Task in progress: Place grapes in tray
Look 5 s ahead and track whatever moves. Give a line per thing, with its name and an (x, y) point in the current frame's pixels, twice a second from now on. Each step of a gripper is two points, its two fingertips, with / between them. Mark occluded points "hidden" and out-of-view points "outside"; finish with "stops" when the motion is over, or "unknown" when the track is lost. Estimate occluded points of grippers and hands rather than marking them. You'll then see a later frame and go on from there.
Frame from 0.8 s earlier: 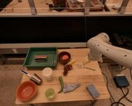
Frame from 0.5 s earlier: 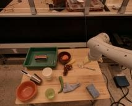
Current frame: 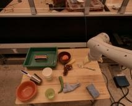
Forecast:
robot's right gripper: (99, 61)/(84, 64) (99, 61)/(84, 64) (99, 61)/(84, 64) (99, 61)/(84, 64) (91, 62)/(77, 64) (78, 64)/(64, 66) (77, 64)/(64, 66) (74, 66)/(62, 68) (73, 67)/(62, 69) (70, 69)/(64, 70) (67, 70)/(66, 70)

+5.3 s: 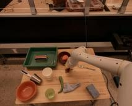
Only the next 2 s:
bunch of dark red grapes: (68, 69) (66, 63) (59, 55) (53, 51) (52, 53)
robot's right gripper: (67, 68)/(67, 68) (67, 62)/(66, 62) (60, 54)/(59, 54) (54, 49)/(50, 50) (56, 50)/(46, 52)

